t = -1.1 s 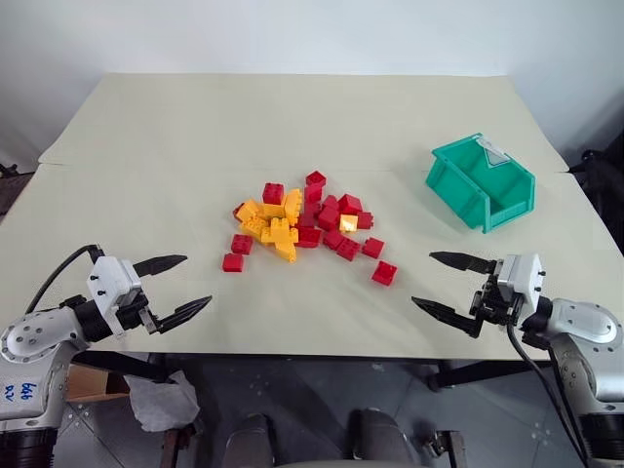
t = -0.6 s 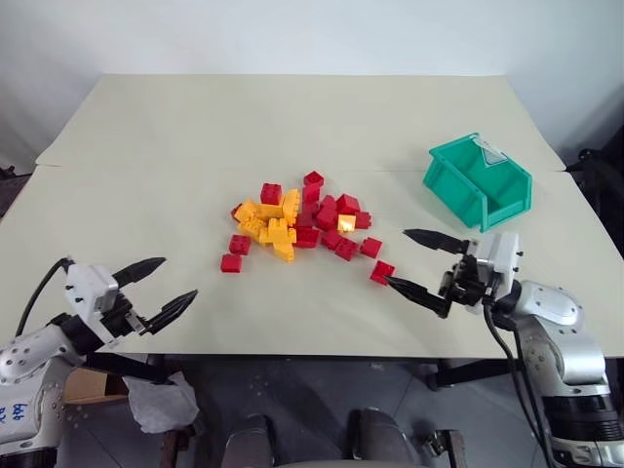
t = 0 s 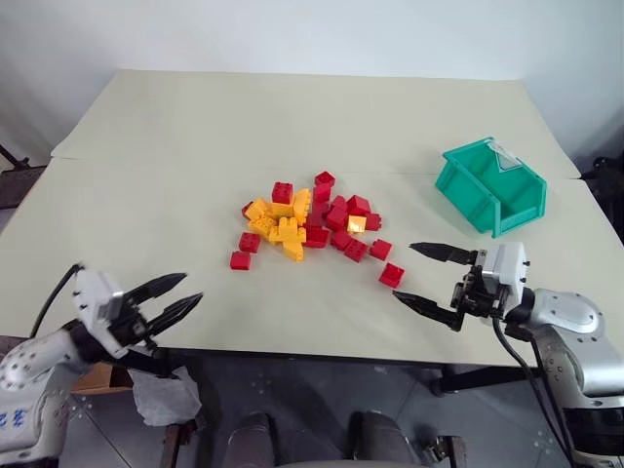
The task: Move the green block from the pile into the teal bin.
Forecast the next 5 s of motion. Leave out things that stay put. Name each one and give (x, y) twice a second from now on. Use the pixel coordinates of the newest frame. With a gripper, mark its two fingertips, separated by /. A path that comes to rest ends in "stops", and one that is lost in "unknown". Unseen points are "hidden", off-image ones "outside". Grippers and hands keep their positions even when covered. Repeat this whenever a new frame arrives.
small red block: (282, 193) (283, 193) (243, 176) (201, 160) (184, 164) (181, 165) (189, 163) stops
small yellow block: (257, 210) (259, 210) (232, 196) (205, 183) (196, 188) (194, 189) hidden hidden (200, 185) hidden hidden
small red block: (251, 211) (252, 211) (249, 206) (246, 201) (242, 202) (240, 203) (245, 202) (249, 201) hidden hidden hidden
long yellow block: (280, 211) (281, 211) (281, 198) (282, 186) (279, 185) (277, 186) (283, 186) stops
long yellow block: (264, 227) (266, 227) (266, 226) (274, 232) (299, 261) (297, 259) (302, 258) stops
sloped yellow block: (293, 251) (294, 250) (295, 249) (300, 255) (312, 280) (310, 279) (315, 279) stops
curved yellow block: (301, 205) (302, 205) (309, 190) (315, 175) (311, 175) (309, 175) (315, 175) stops
small yellow block: (288, 228) (289, 228) (294, 202) (299, 176) (294, 175) (292, 175) (298, 174) stops
small yellow block: (278, 235) (279, 235) hidden (274, 210) hidden (270, 212) (276, 211) (279, 211) stops
left gripper: (187, 274)/(204, 293) (319, 265)/(320, 268) (298, 230)/(298, 233) (275, 208)/(275, 212) (298, 235)/(298, 239) (199, 241)/(204, 247) (207, 223)/(222, 246) (270, 189)/(286, 224) (290, 194)/(300, 226) (299, 194)/(309, 216) (299, 194)/(312, 217)
right gripper: (409, 245)/(392, 292) (433, 245)/(406, 286) (427, 240)/(398, 283) (421, 239)/(392, 281) (422, 241)/(393, 283) (416, 236)/(390, 281) (415, 239)/(390, 283) (420, 239)/(393, 281) (438, 239)/(402, 279) (450, 243)/(409, 280) (451, 242)/(409, 279)

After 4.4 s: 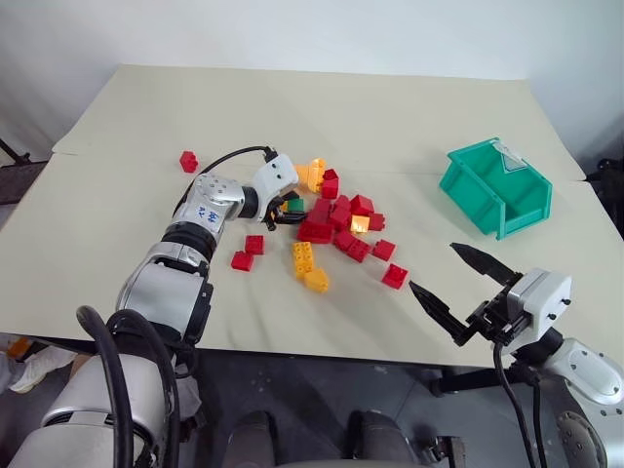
green block: (295, 210) (297, 210) (298, 210) (298, 210) (298, 204) (405, 240) (427, 271) (432, 287) (421, 285) stops
left gripper: (299, 194)/(309, 215) (299, 194)/(311, 217) (299, 194)/(313, 218) (297, 194)/(312, 217) (298, 191)/(312, 212) (416, 224)/(412, 256) (433, 238)/(438, 278) (350, 207)/(355, 251) (244, 234)/(253, 277) (247, 238)/(261, 281) (251, 238)/(264, 282)
right gripper: (449, 244)/(409, 281) (451, 242)/(409, 279) (452, 241)/(409, 277) (452, 240)/(409, 275) (453, 238)/(409, 273) (489, 262)/(442, 293) (507, 276)/(453, 304) (515, 283)/(468, 312) (506, 275)/(474, 313) (418, 256)/(404, 292) (423, 273)/(411, 299)

